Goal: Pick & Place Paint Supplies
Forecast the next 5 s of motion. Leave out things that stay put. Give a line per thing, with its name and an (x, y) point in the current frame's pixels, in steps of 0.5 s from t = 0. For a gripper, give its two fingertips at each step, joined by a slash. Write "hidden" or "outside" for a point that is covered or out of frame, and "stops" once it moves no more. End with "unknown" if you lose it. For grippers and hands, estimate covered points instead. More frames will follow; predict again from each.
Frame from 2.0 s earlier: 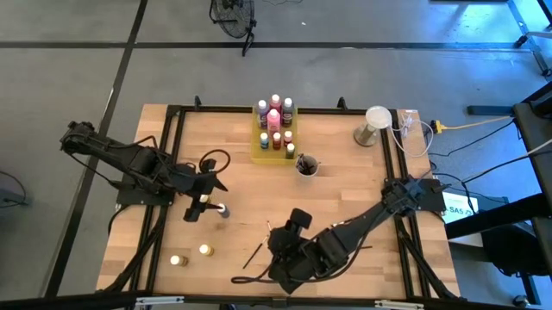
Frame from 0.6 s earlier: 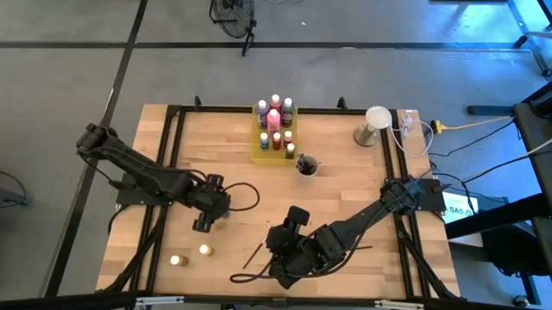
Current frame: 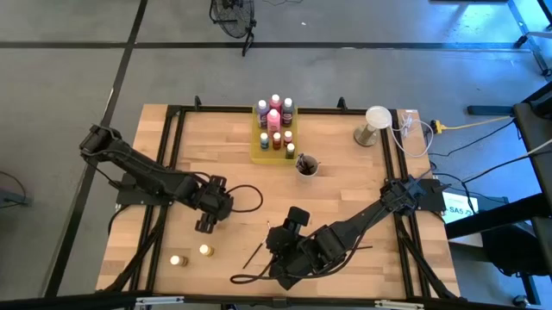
robot's left gripper: (225, 201)/(221, 216) (225, 199)/(221, 214) (224, 202)/(221, 213) (224, 204)/(221, 213) (224, 201)/(222, 210) (235, 181)/(232, 190) (248, 141)/(248, 149) (258, 144)/(258, 152) (259, 142)/(259, 150) (256, 150)/(257, 157) (257, 151)/(258, 159)
robot's right gripper: (270, 245)/(276, 228) (270, 245)/(276, 228) (270, 245)/(276, 228) (270, 245)/(276, 228) (262, 251)/(268, 233) (275, 242)/(285, 225) (288, 243)/(300, 226) (289, 232)/(301, 217) stops

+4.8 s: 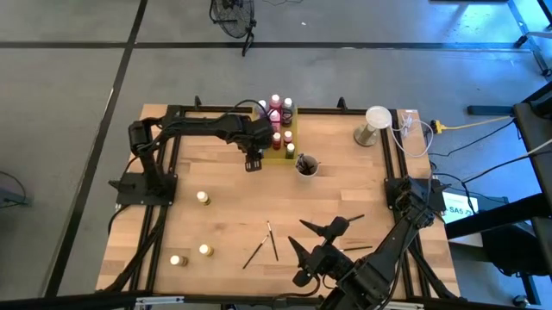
robot's left gripper: (258, 151)/(258, 158) (256, 151)/(257, 160) (257, 153)/(258, 163) (257, 153)/(258, 163) (257, 150)/(258, 161) (249, 143)/(250, 154) (226, 145)/(227, 157) (218, 145)/(219, 158) (221, 142)/(221, 155) (227, 139)/(227, 152) (227, 139)/(228, 152)
robot's right gripper: (290, 235)/(301, 219) (289, 236)/(301, 220) (290, 237)/(301, 221) (289, 236)/(300, 220) (289, 235)/(300, 219) (287, 232)/(298, 216) (287, 232)/(297, 216) (309, 246)/(309, 234) (334, 241)/(332, 232) (382, 207)/(383, 199) (354, 215)/(355, 208)

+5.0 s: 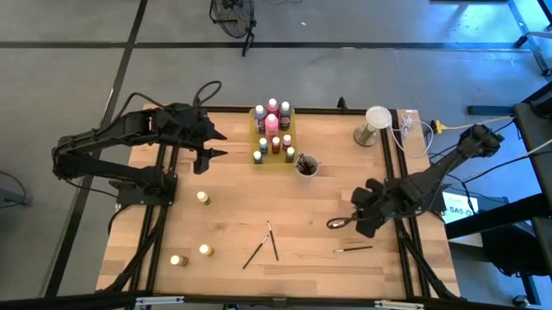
thick black paintbrush: (348, 221) (348, 221) (348, 221) hidden hidden hidden hidden hidden hidden (339, 161) hidden
robot's left gripper: (227, 139)/(228, 152) (230, 142)/(231, 154) (248, 140)/(250, 152) (265, 145)/(266, 158) (265, 146)/(266, 159) (263, 160)/(263, 172) (264, 165)/(262, 177) (252, 160)/(250, 173) (249, 160)/(246, 173) stops
robot's right gripper: (354, 215)/(355, 208) (338, 219)/(337, 211) (339, 225)/(338, 217) (334, 230)/(332, 223) (333, 230)/(331, 224) (333, 227)/(333, 226) (326, 219)/(326, 219) (327, 173)/(327, 173) (343, 148)/(343, 148) (342, 141)/(342, 141) (313, 138)/(313, 138)

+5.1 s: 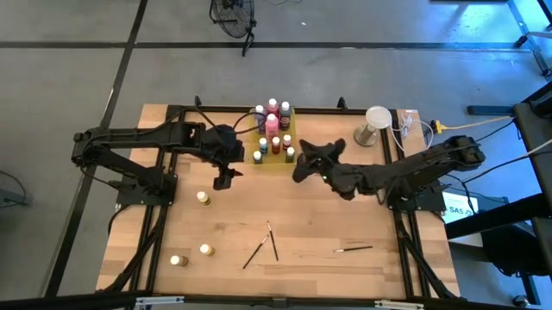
robot's left gripper: (244, 162)/(243, 174) (238, 173)/(237, 186) (237, 176)/(236, 189) (231, 187)/(229, 200) (205, 178)/(207, 190) (196, 176)/(200, 188) (198, 184)/(202, 195) (197, 190)/(201, 201) stops
robot's right gripper: (304, 140)/(304, 140) (309, 145)/(309, 145) (303, 147)/(305, 146) (296, 150)/(307, 143) (285, 163)/(296, 152) (278, 180)/(285, 166) (277, 185)/(283, 170) (276, 189)/(281, 174) stops

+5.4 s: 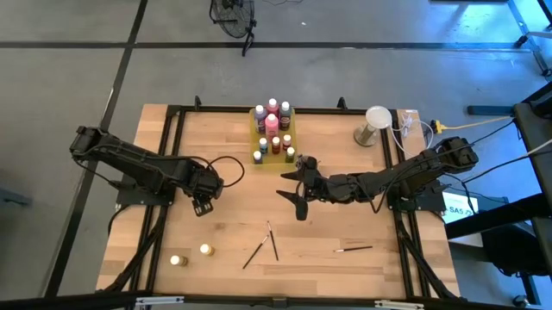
robot's left gripper: (201, 189)/(205, 200) (202, 191)/(204, 197) (207, 187)/(208, 193) (224, 152)/(226, 158) (248, 124)/(249, 130) (259, 122)/(260, 128) (259, 123)/(260, 129) (260, 130)/(261, 135) (261, 128)/(264, 137) (266, 118)/(269, 129) (262, 128)/(265, 141)
robot's right gripper: (276, 191)/(281, 175) (276, 191)/(281, 176) (277, 205)/(278, 188) (299, 238)/(296, 217) (304, 220)/(306, 199) (317, 211)/(320, 190) (317, 215)/(320, 195) (317, 216)/(319, 196) (317, 216)/(319, 196) (317, 216)/(319, 196) (317, 208)/(321, 189)

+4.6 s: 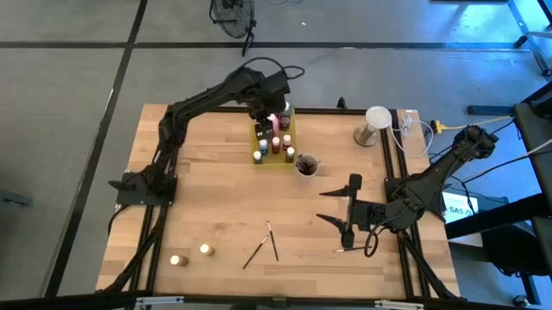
robot's left gripper: (265, 118)/(267, 129) (263, 134)/(265, 147) (266, 163)/(264, 178) (266, 160)/(265, 175) (271, 160)/(270, 175) (271, 152)/(273, 167) stops
robot's right gripper: (317, 215)/(319, 195) (317, 208)/(322, 190) (326, 234)/(323, 216) (336, 241)/(336, 225) (338, 252)/(337, 237) (335, 261)/(332, 246) (335, 256)/(333, 246) (334, 255)/(333, 245) (336, 255)/(336, 250) (334, 254)/(334, 254) (326, 244)/(326, 244)

